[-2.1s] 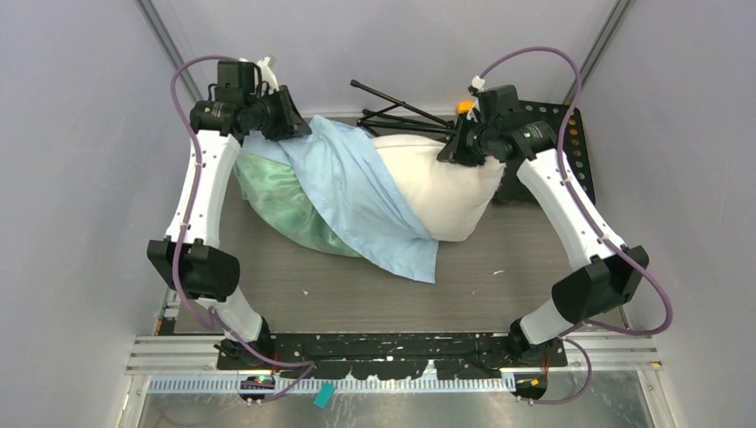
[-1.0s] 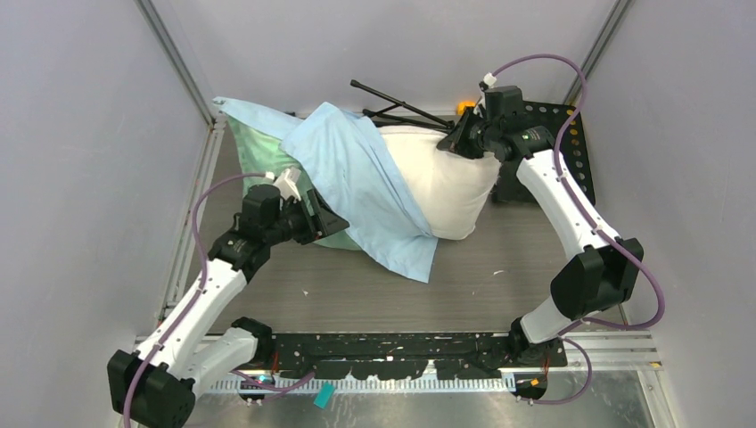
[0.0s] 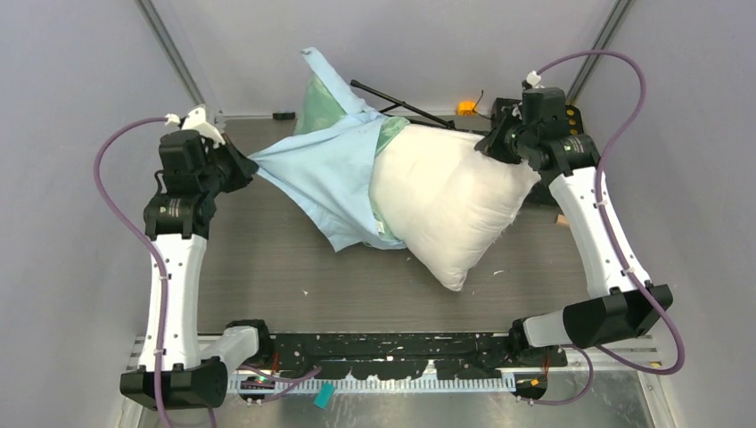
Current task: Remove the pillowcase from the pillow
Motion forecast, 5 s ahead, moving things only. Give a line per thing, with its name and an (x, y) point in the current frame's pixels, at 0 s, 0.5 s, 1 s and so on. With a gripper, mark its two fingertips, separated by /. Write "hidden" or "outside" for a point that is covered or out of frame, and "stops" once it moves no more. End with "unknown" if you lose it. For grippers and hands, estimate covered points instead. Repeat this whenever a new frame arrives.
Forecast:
white pillow: (419, 189) (419, 191) (416, 187) (416, 187) (417, 187) (421, 190) (425, 210) (421, 219) stops
blue and green pillowcase: (333, 166) (345, 172) (368, 173) (366, 173) (365, 171) (356, 167) (336, 187) (333, 189) (333, 189) (327, 198) (319, 209)
robot's left gripper: (253, 164)/(254, 164) (288, 169)/(289, 168) (320, 188)/(344, 187) (371, 241)/(403, 251) (395, 251)/(425, 262) (366, 223)/(367, 223) (295, 204)/(296, 204) (286, 198)/(313, 194) (322, 187)/(358, 200) (312, 192)/(342, 197) (300, 202)/(301, 201)
robot's right gripper: (481, 147)/(481, 147) (473, 145)/(497, 154) (456, 171)/(489, 172) (464, 232)/(497, 240) (458, 245)/(480, 256) (484, 238)/(485, 239) (505, 224)/(507, 225) (466, 192)/(502, 195) (415, 221)/(447, 210) (427, 224)/(440, 220) (467, 204)/(467, 204)

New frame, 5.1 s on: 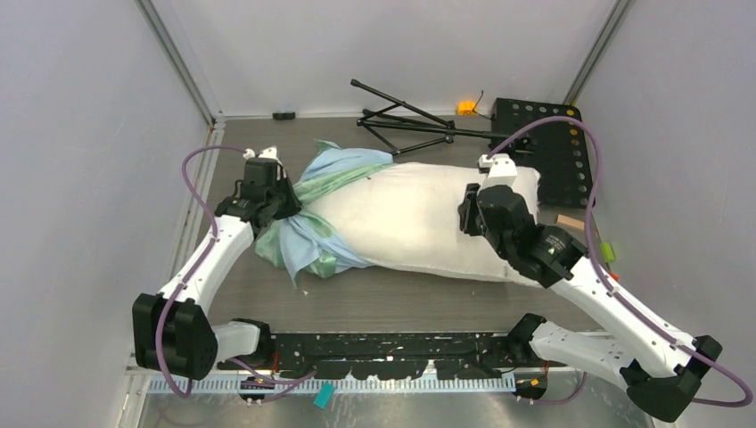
white pillow: (421, 221) (416, 226) (417, 228) (429, 225) (428, 221) (422, 230) (420, 236) (421, 236) (422, 235) (426, 234) (440, 229)
blue and green pillowcase: (317, 213) (313, 210) (316, 212) (327, 223) (321, 214) (309, 210) (308, 210) (313, 204) (322, 199) (322, 204) (310, 208)
robot's left gripper: (298, 206)/(299, 205) (302, 207)/(303, 207) (303, 211)/(304, 210) (303, 209)/(304, 209) (306, 186)/(307, 185) (292, 164)/(319, 156) (282, 219)/(320, 215) (294, 254)/(328, 245) (292, 243)/(295, 241) (286, 234)/(288, 232) (282, 216)/(284, 214)
robot's right gripper: (461, 207)/(469, 206) (400, 222)/(430, 205) (399, 236)/(407, 230) (438, 194)/(438, 194) (450, 192)/(450, 192) (403, 204)/(435, 195) (389, 244)/(417, 223) (387, 248)/(407, 234) (404, 230)/(404, 229) (439, 213)/(440, 213) (460, 200)/(461, 200)

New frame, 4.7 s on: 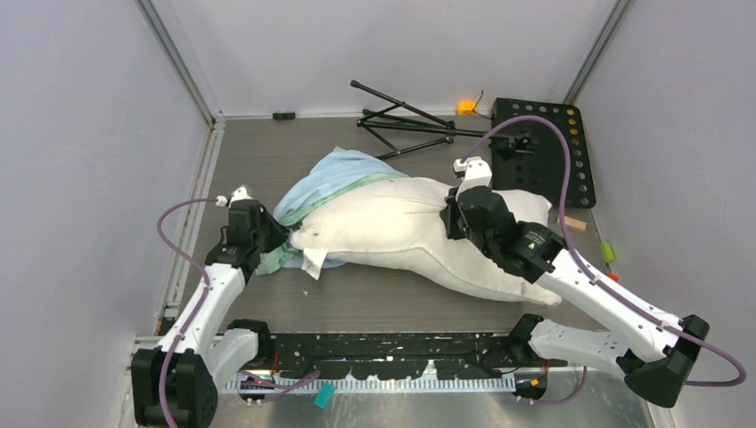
white pillow: (428, 233) (449, 226) (476, 190) (432, 206) (418, 224) stops
blue and green pillowcase: (321, 206) (303, 210) (296, 181) (273, 151) stops
robot's left gripper: (283, 232)/(285, 231) (273, 199)/(274, 198) (241, 158)/(242, 156) (224, 109)/(245, 83) (236, 155)/(265, 136) (246, 201)/(275, 184) (247, 209)/(277, 197) (244, 210)/(276, 202) (246, 208)/(278, 202) (253, 212)/(284, 207) (264, 209)/(295, 209)
robot's right gripper: (446, 212)/(446, 212) (478, 183)/(478, 183) (496, 139)/(497, 139) (422, 141)/(442, 139) (423, 144)/(457, 142) (500, 162)/(530, 174) (500, 179)/(529, 191) (498, 192)/(527, 201) (497, 202)/(525, 210) stops

